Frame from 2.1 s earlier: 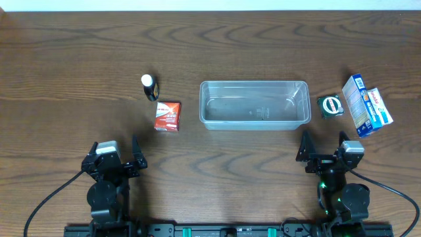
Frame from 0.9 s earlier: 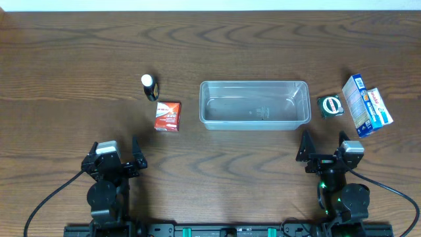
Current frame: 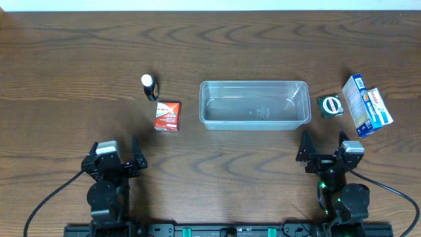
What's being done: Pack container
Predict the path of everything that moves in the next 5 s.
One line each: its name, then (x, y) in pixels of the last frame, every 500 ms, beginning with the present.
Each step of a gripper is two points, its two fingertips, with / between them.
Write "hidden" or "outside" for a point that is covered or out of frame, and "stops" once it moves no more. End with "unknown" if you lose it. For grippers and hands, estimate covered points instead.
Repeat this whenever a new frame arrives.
robot's right gripper: (306, 131)/(339, 133) (306, 131)/(339, 133) (306, 128)/(340, 123) (333, 119)/(376, 115) (340, 91)/(391, 81) (359, 73)/(402, 63) (364, 80)/(403, 74) (351, 92)/(381, 87) (350, 102)/(371, 98) (357, 104)/(372, 101) (362, 105)/(368, 104)

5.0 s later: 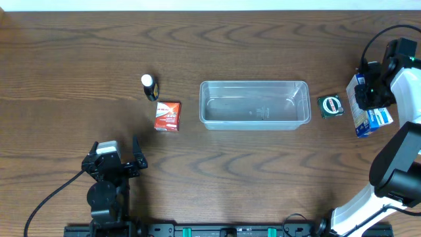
blue Kool Fever box: (363, 105) (363, 83) (337, 54) (295, 66) (285, 80) (274, 94) (272, 99) (275, 98) (275, 100) (274, 104) (274, 103)
robot's right gripper: (363, 105)/(368, 104) (366, 91)/(370, 90) (337, 51)/(338, 50) (286, 70)/(286, 70) (273, 84)/(273, 83) (269, 94)/(269, 94) (272, 97)/(272, 97) (278, 100)/(278, 100) (276, 97)/(276, 94) (274, 100)/(274, 95) (274, 104)/(276, 94)

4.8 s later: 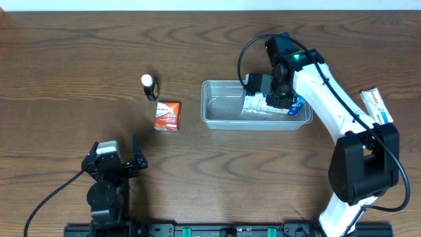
robot's right gripper: (274, 103)/(275, 94) (273, 106)/(278, 95) (272, 107)/(279, 101) (263, 110)/(267, 107) (256, 101)/(256, 101) (228, 106)/(228, 106) (233, 105)/(233, 105) (237, 108)/(237, 108) (243, 110)/(243, 110) (238, 106)/(238, 106) (280, 67)/(280, 67)

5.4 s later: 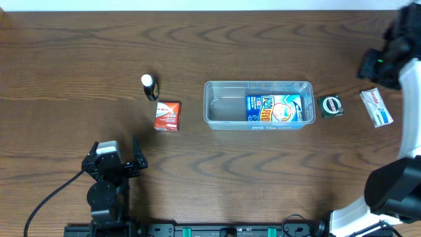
robot's right gripper: (360, 72)/(381, 79) (340, 88)/(364, 92) (332, 96)/(357, 97) (342, 99)/(375, 100) (359, 98)/(392, 100) (364, 100)/(396, 101) (360, 106)/(391, 106) (353, 109)/(380, 112) (364, 109)/(380, 110) stops

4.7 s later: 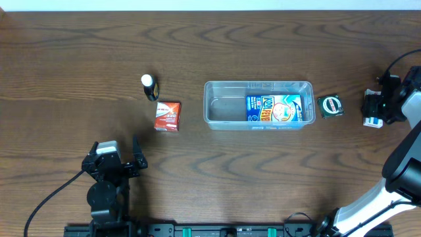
white Panadol box: (374, 109) (374, 109) (375, 107) (365, 64) (336, 63) (294, 90) (278, 105) (278, 105) (281, 103) stops
robot's right gripper: (363, 109)/(383, 111) (365, 108)/(382, 111) (370, 108)/(378, 110) (370, 82)/(380, 83) (311, 62)/(319, 54) (281, 99)/(284, 90) (277, 110)/(279, 101) (280, 110)/(282, 101) (284, 110)/(287, 101) (284, 105)/(286, 95) (283, 105)/(286, 90)

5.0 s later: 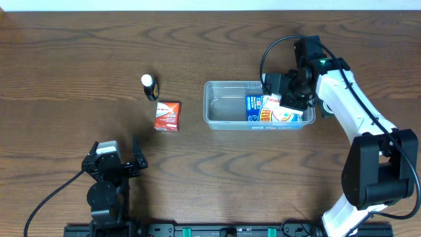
robot's right gripper: (283, 105)/(286, 90) (281, 102)/(287, 91) (286, 105)/(286, 105) (288, 110)/(288, 110) (287, 114)/(287, 114) (287, 109)/(287, 109) (282, 109)/(282, 109) (290, 97)/(290, 97) (289, 97)/(289, 97) (288, 98)/(288, 98) (303, 73)/(303, 73)

